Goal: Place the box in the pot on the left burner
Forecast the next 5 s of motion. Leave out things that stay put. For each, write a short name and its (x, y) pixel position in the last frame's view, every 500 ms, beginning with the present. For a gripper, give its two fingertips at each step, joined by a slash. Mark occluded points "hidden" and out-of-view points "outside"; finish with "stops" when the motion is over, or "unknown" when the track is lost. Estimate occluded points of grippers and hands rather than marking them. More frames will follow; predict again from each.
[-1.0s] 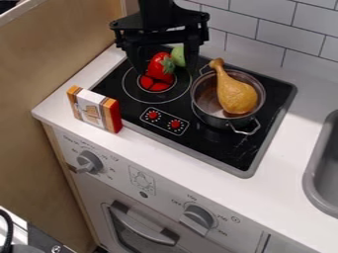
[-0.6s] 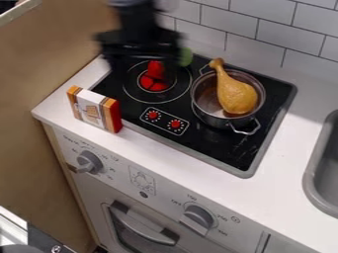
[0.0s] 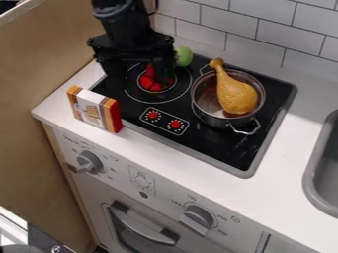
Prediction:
black robot gripper: (121, 89)/(165, 88) (118, 90)/(162, 91) (77, 93)/(135, 90) (75, 96)/(123, 80) (74, 98)/(111, 70) (78, 102)/(108, 67) (82, 105)/(110, 70) (84, 112)/(109, 76) (89, 115)/(111, 79) (94, 116)/(115, 82) (91, 120)/(111, 89)

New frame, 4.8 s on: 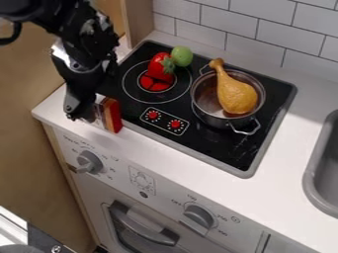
orange and white cracker box: (95, 109) (91, 105) (87, 101) (83, 96) (99, 76) (126, 57) (182, 58) (209, 58) (212, 62) (210, 74) (206, 89)
black robot gripper: (92, 121)/(114, 88) (90, 118)/(107, 90) (87, 114)/(99, 93) (84, 110)/(92, 96) (99, 89)/(106, 77) (125, 70)/(131, 59) (180, 71)/(186, 59) (205, 70)/(212, 59) (208, 73)/(214, 62) (204, 86)/(211, 75) (201, 92)/(213, 73)

